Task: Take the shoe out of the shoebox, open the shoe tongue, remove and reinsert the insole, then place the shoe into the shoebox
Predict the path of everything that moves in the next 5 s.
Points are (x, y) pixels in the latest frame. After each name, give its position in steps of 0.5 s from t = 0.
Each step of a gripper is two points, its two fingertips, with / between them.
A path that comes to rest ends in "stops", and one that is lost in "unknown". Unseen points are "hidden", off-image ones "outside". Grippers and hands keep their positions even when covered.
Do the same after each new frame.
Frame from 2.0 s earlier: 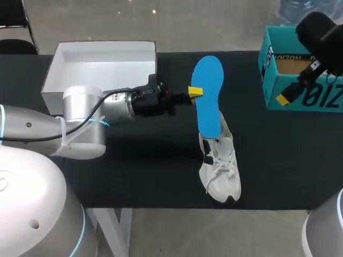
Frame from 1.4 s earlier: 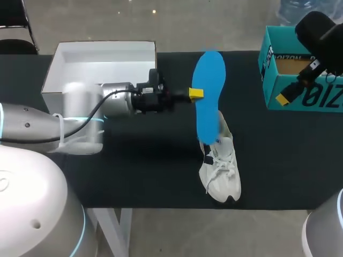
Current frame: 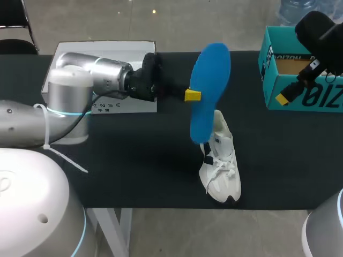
blue and black insole: (210, 90) (211, 90) (212, 91) (212, 95) (212, 99) (213, 100) (210, 101) (206, 105) (201, 107) (199, 103) (202, 91)
robot's left gripper: (201, 96)/(201, 96) (197, 90)/(197, 91) (198, 90)/(198, 92) (198, 94)/(198, 96) (198, 95)/(197, 96) (198, 95)/(197, 96) (198, 86)/(197, 87) (196, 96)/(195, 97) (192, 100)/(191, 101) (190, 97)/(190, 98) (196, 85)/(195, 86)

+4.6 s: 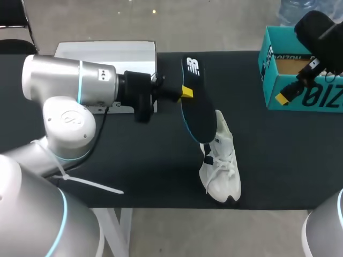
blue and black insole: (199, 102) (203, 88) (206, 86) stops
robot's left gripper: (192, 95)/(191, 96) (197, 83)/(196, 84) (200, 81)/(200, 81) (202, 79)/(202, 79) stops
robot's right gripper: (280, 101)/(299, 83) (280, 101)/(299, 83) (280, 101)/(299, 83) (280, 101)/(299, 83) (278, 100)/(297, 82) (275, 89)/(285, 80) (269, 90)/(273, 87) (261, 87)/(261, 86) (255, 89)/(254, 90) (245, 90)/(242, 90) (235, 90)/(232, 91)

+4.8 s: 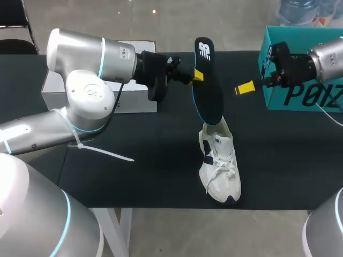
blue and black insole: (208, 84) (208, 84) (208, 84) (208, 83) (208, 83) (208, 83) (208, 84) (208, 84) (209, 83) (215, 84) (217, 86)
robot's left gripper: (202, 78)/(201, 79) (202, 78)/(201, 79) (202, 78)/(201, 79) (202, 78)/(201, 79) (202, 78)/(201, 79) (202, 78)/(201, 79) (202, 78)/(201, 79) (202, 78)/(201, 79) (202, 78)/(202, 79) (198, 72)/(189, 85) (188, 73)/(176, 99)
robot's right gripper: (239, 91)/(236, 92) (227, 89)/(224, 90) (215, 87)/(212, 88) (209, 86)/(207, 87) (207, 86)/(206, 87) (210, 86)/(208, 89) (213, 81)/(210, 85) (209, 84)/(209, 85) (210, 84)/(210, 84) (218, 86)/(218, 87) (220, 90)/(220, 90)

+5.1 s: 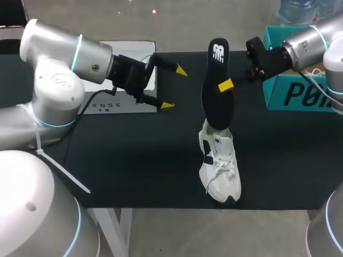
blue and black insole: (218, 87) (217, 86) (220, 86) (221, 91) (222, 94) (221, 97) (221, 108) (219, 118) (218, 123) stops
robot's left gripper: (185, 77)/(174, 103) (179, 82)/(169, 109) stops
robot's right gripper: (220, 89)/(220, 89) (219, 88)/(219, 89) (221, 90)/(221, 90) (223, 95)/(223, 95) (224, 100)/(224, 100) (222, 99)/(222, 99) (222, 113)/(222, 113) (221, 127)/(221, 127) (219, 128)/(221, 127) (219, 120)/(222, 118) (218, 120)/(218, 120)

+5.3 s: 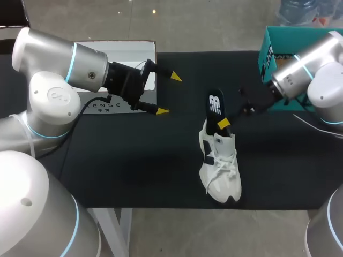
blue and black insole: (218, 130) (219, 138) (219, 141) (219, 141) (219, 147) (221, 152) (222, 149) (223, 147) (223, 147) (224, 150) (225, 151)
white sneaker: (220, 160) (221, 160) (220, 159) (221, 159) (221, 159) (221, 158) (222, 155) (223, 153) stops
robot's right gripper: (220, 127)/(220, 127) (221, 137)/(221, 137) (219, 127)/(221, 125) (217, 119)/(218, 119) (219, 128)/(219, 127) (221, 139)/(221, 139) (219, 132)/(223, 129) (216, 127)/(221, 124) (214, 124)/(217, 121) (216, 127)/(217, 126) (218, 132)/(218, 132)

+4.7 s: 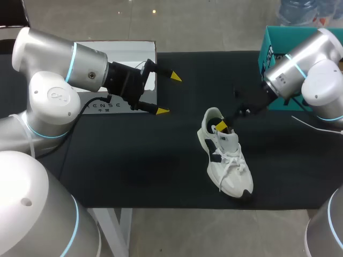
robot's right gripper: (217, 130)/(218, 130) (216, 128)/(219, 126) (218, 118)/(224, 113) (223, 110)/(235, 107) (224, 116)/(245, 109) (224, 117)/(246, 107) (227, 120)/(233, 117) (219, 123)/(219, 123) (217, 126)/(217, 126) (220, 121)/(220, 121) (224, 126)/(224, 126)

